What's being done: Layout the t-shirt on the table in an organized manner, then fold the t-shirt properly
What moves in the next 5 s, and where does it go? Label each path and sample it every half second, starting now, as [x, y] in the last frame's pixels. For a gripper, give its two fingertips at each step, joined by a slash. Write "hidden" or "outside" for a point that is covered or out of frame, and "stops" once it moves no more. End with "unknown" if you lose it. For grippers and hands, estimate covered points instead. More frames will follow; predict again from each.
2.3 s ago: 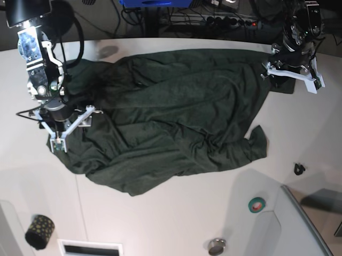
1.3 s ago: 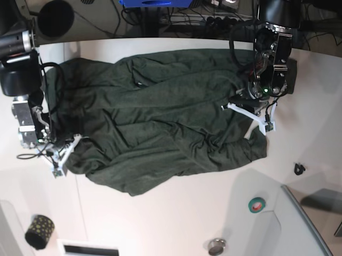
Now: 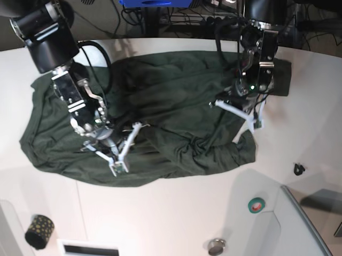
dark green long-sleeved t-shirt: [149, 118] [150, 116] [151, 114] [156, 114] [160, 114] [163, 114] [164, 114] [165, 114] [165, 114] [162, 116] [157, 123]
robot's left gripper: [235, 106]/[235, 106] [259, 89]/[259, 89] [269, 85]/[269, 85] [268, 85]/[268, 85] [262, 132]/[262, 132] [263, 126]/[262, 126] [284, 117]/[284, 117] [258, 139]/[258, 139] [264, 138]/[264, 138] [268, 113]/[268, 113] [251, 151]/[251, 151]
robot's right gripper: [132, 151]/[126, 153] [173, 151]/[167, 153] [188, 135]/[183, 138] [166, 158]/[161, 160] [130, 162]/[124, 163] [82, 160]/[77, 160] [90, 163]/[85, 162] [81, 165]/[76, 165] [87, 129]/[81, 129] [79, 128]/[74, 129] [69, 149]/[64, 149]

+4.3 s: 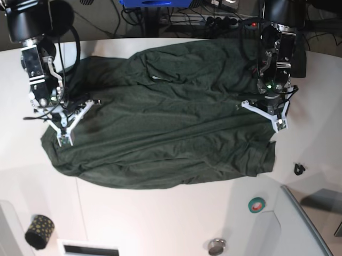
dark green long-sleeved t-shirt: [165, 114] [159, 120] [153, 127] [151, 130] [151, 130] [151, 130] [151, 130] [150, 131] [148, 132] [145, 137] [142, 141]
robot's left gripper: [265, 110]/[265, 110] [262, 139]/[262, 139] [259, 172]/[258, 172] [261, 165]/[261, 165] [280, 84]/[274, 85] [290, 64]/[269, 70] [294, 56]/[274, 63] [265, 62]/[264, 62] [221, 93]/[220, 93] [101, 151]/[100, 150] [199, 183]/[198, 183]
robot's right gripper: [84, 118]/[78, 119] [70, 142]/[65, 142] [50, 150]/[45, 150] [51, 149]/[45, 149] [75, 101]/[56, 98] [77, 97]/[58, 94] [77, 93]/[58, 90] [77, 93]/[58, 90] [77, 97]/[58, 95] [55, 98]/[38, 93] [61, 93]/[43, 88]

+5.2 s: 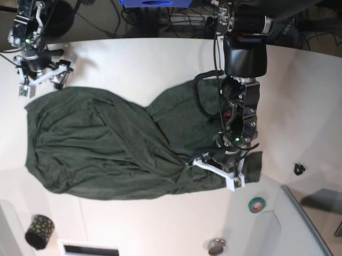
robot's left gripper: [208, 171]/[207, 171] [237, 155]/[236, 155] [251, 154]/[250, 154] [252, 162]/[251, 162] [252, 176]/[251, 176] [251, 176]/[250, 177] [248, 157]/[247, 157] [249, 152]/[248, 153] [246, 181]/[244, 182] [221, 193]/[219, 194] [249, 177]/[217, 189]
robot's right gripper: [63, 91]/[46, 86] [69, 92]/[51, 88] [113, 98]/[93, 105] [106, 94]/[94, 99] [91, 109]/[90, 109] [111, 97]/[95, 105] [109, 93]/[94, 100] [99, 102]/[98, 102] [83, 134]/[83, 135] [68, 134]/[47, 139] [46, 108]/[26, 105]

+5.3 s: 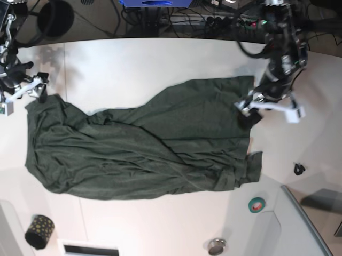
dark green long-sleeved t-shirt: [142, 145] [142, 145] [142, 145] [142, 145] [143, 142] [145, 137] [147, 134] [148, 132] [150, 129] stops
robot's left gripper: [263, 109]/[241, 126] [255, 74]/[236, 90] [249, 79]/[236, 91] [242, 85]/[238, 90] [255, 86]/[254, 86] [271, 95]/[271, 96] [282, 94]/[282, 94] [269, 89]/[269, 89] [271, 89]/[270, 90] [271, 90]/[271, 91] [272, 92]/[271, 93]
robot's right gripper: [46, 105]/[26, 101] [47, 104]/[27, 101] [45, 100]/[25, 96] [45, 115]/[31, 104] [37, 113]/[35, 111] [24, 106]/[24, 106] [26, 82]/[26, 82] [26, 90]/[26, 89] [51, 83]/[34, 76] [57, 83]/[52, 80] [52, 82]/[51, 81]

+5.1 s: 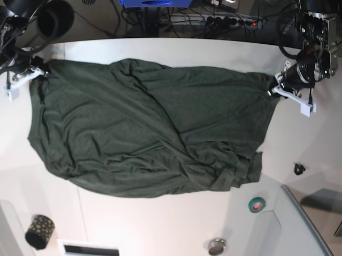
robot's left gripper: [272, 92]/[272, 92] [265, 92]/[265, 93] [277, 81]/[267, 92] [297, 53]/[287, 66] [284, 65]/[272, 78] [277, 71]/[265, 83] [273, 69]/[262, 81] [263, 77]/[263, 78] [252, 70]/[252, 71] [260, 73]/[259, 73] [248, 118]/[247, 119]
robot's right gripper: [49, 81]/[48, 81] [47, 88]/[46, 87] [46, 87]/[46, 86] [47, 85]/[46, 85] [46, 85]/[45, 84] [46, 85]/[45, 84] [46, 85]/[45, 84] [46, 85]/[45, 84] [40, 102]/[39, 102] [43, 84]/[42, 83] [43, 133]/[42, 132]

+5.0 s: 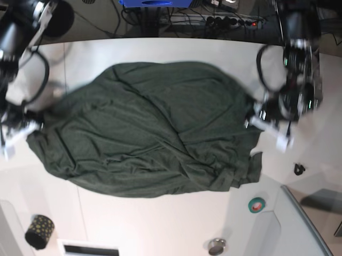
dark green long-sleeved t-shirt: [150, 133] [145, 135] [141, 136] [137, 138] [138, 133] [139, 127] [138, 124] [138, 121] [137, 118] stops
robot's left gripper: [248, 118]/[247, 119] outside [252, 178]/[252, 178] [268, 104]/[267, 104] [274, 120]/[274, 120] [269, 74]/[269, 74] [270, 69]/[269, 69] [269, 65]/[268, 65] [269, 60]/[268, 60] [268, 64]/[268, 64] [269, 53]/[268, 53]
robot's right gripper: [43, 133]/[42, 132] outside [2, 169]/[1, 169] [21, 105]/[20, 105] [23, 106]/[22, 106] [29, 86]/[28, 86] [28, 83]/[27, 83] [25, 80]/[24, 80] [26, 77]/[25, 77] [25, 77]/[24, 77] [39, 78]/[25, 74]

